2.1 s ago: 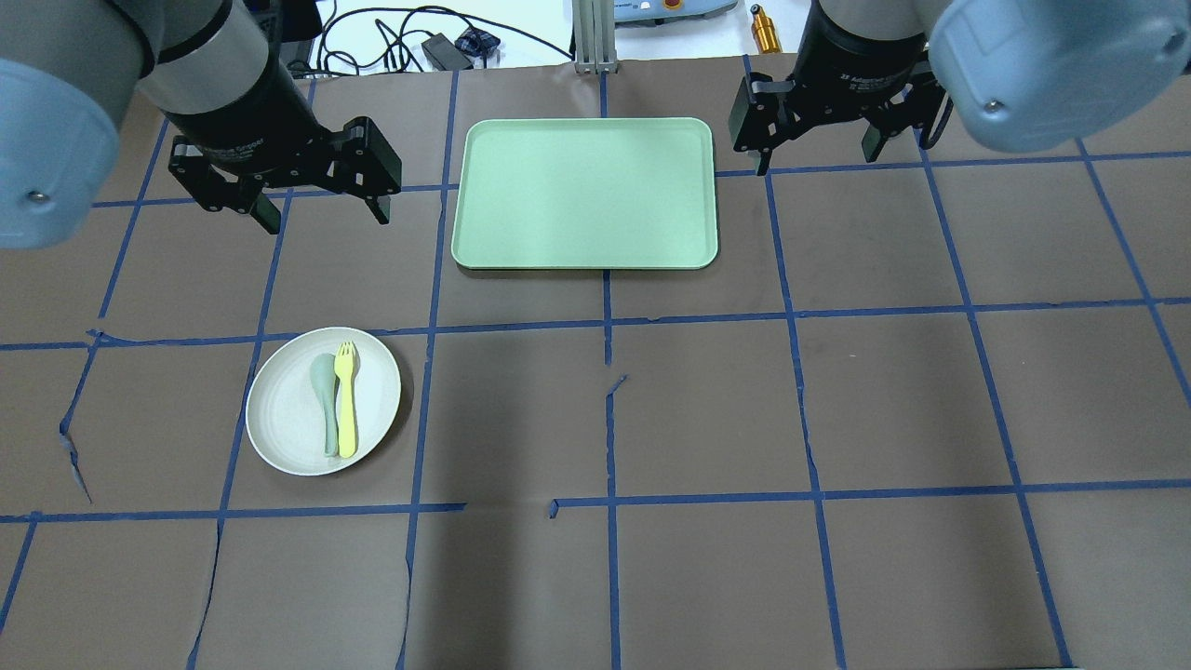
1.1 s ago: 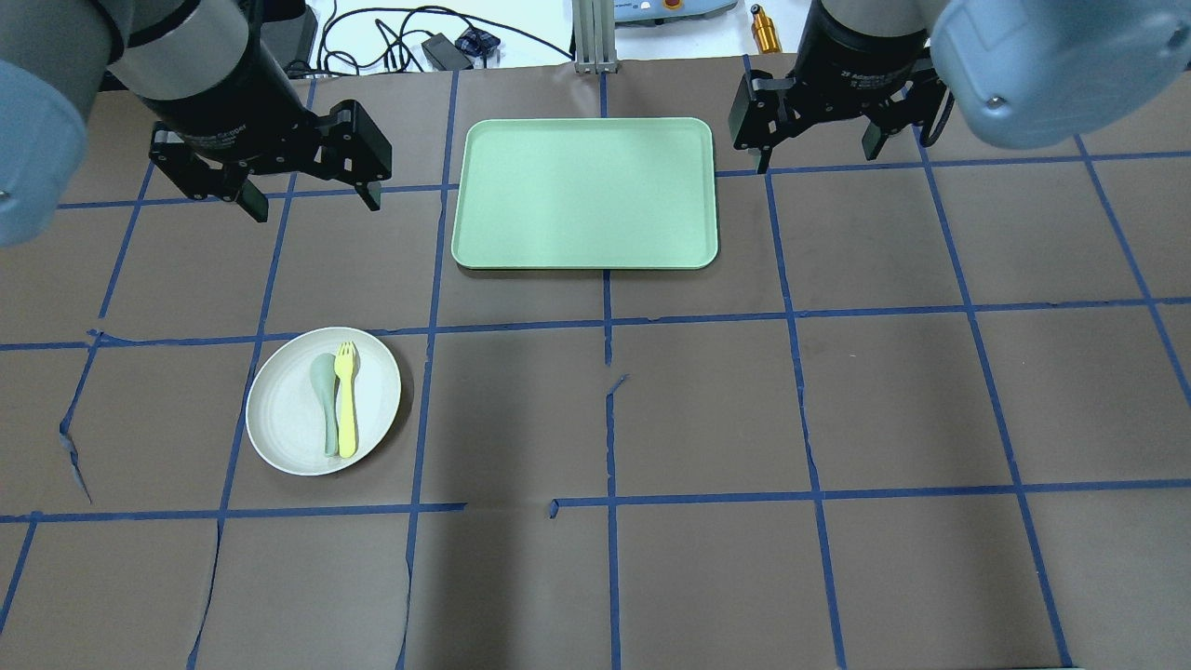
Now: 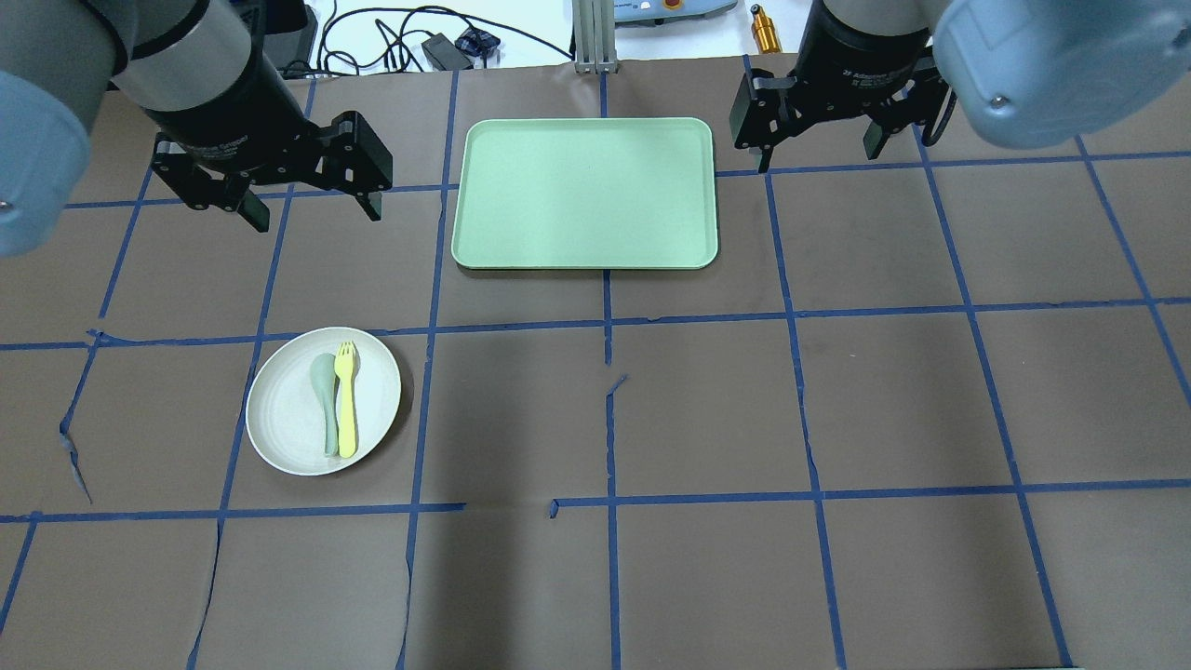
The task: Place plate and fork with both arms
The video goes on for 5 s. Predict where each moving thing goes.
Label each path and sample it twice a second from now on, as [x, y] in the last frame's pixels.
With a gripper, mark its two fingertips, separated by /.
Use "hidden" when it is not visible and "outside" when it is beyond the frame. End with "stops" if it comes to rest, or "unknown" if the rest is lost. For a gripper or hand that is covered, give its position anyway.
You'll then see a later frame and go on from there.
white round plate: [324, 400] [324, 400] [324, 400] [324, 400] [324, 400] [324, 400] [333, 389] [353, 364] [420, 301] [528, 209] [577, 199]
yellow plastic fork: [346, 398] [346, 398] [346, 398] [346, 398] [346, 398] [346, 398] [354, 388] [372, 365] [437, 303] [541, 213] [588, 203]
pale green spoon: [326, 400] [326, 400] [326, 400] [326, 400] [326, 400] [326, 400] [334, 390] [352, 368] [417, 308] [523, 219] [571, 208]
robot's left gripper: [270, 222]/[372, 210] [267, 223]/[370, 210] [267, 218]/[369, 205] [238, 250]/[329, 235] [211, 342]/[284, 333] [210, 397]/[269, 391] [234, 417]/[274, 413] [261, 405]/[267, 404] [341, 301]/[344, 300] [461, 213]/[463, 212] [513, 206]/[515, 206]

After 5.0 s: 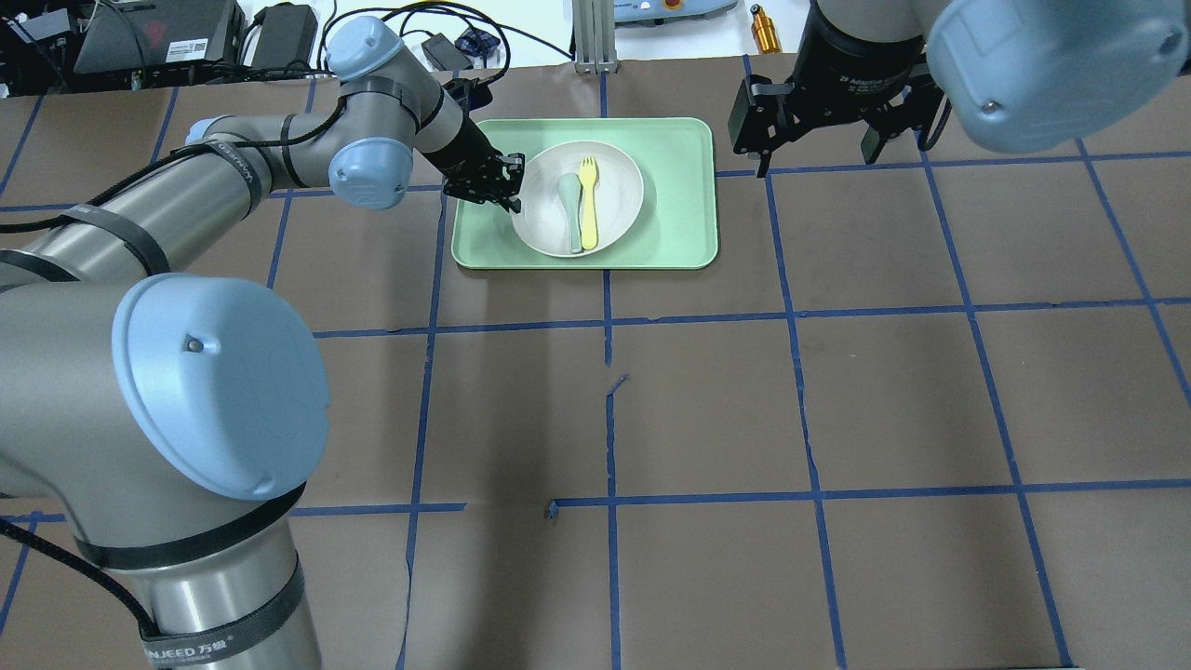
robot's left gripper: [513, 206]/[515, 206] [472, 194]/[503, 188] [375, 210]/[444, 202] [306, 228]/[393, 214] [304, 247]/[395, 233] stops
robot's right gripper: [763, 167]/[862, 156] [763, 167]/[862, 156] [763, 169]/[862, 157] [762, 171]/[860, 160] [706, 162]/[793, 158] [616, 169]/[684, 168] [576, 195]/[633, 196] [580, 212]/[608, 213] [572, 222]/[600, 223] [579, 226]/[598, 227] [585, 214]/[599, 213]

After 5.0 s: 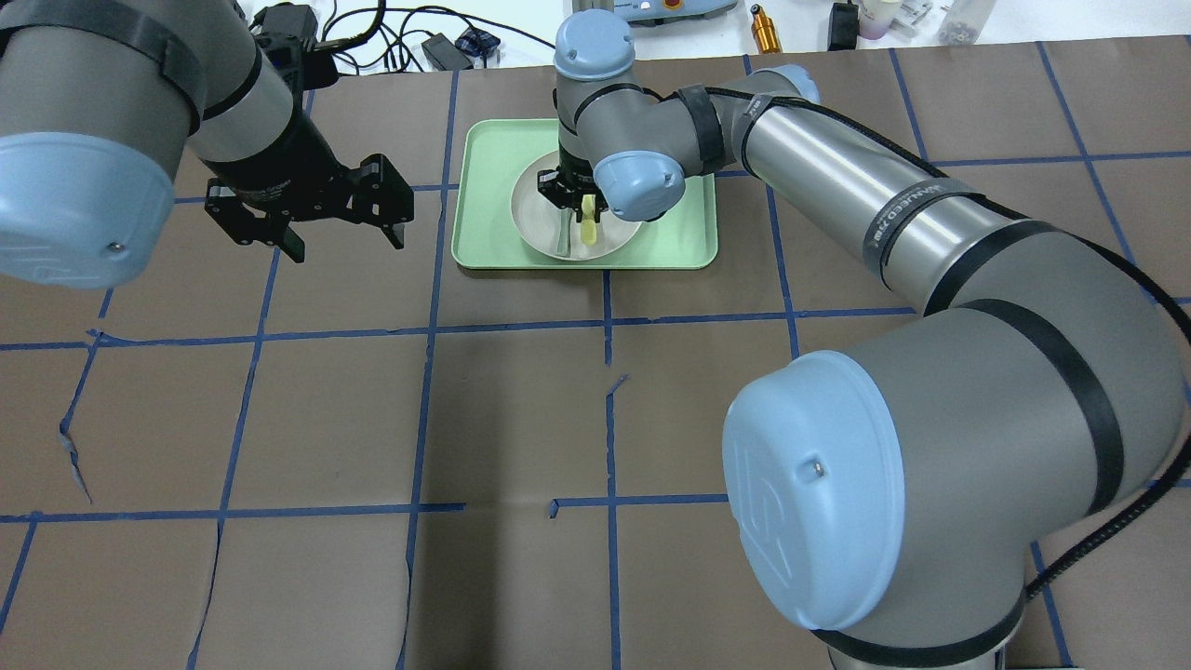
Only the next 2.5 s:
yellow plastic fork: [588, 199] [653, 187] [678, 209] stops
robot's right gripper: [585, 214]/[599, 213] [655, 200]/[669, 199] [674, 227]/[693, 224] [677, 200]/[739, 191] [712, 175]/[797, 164] [742, 208]/[838, 197]

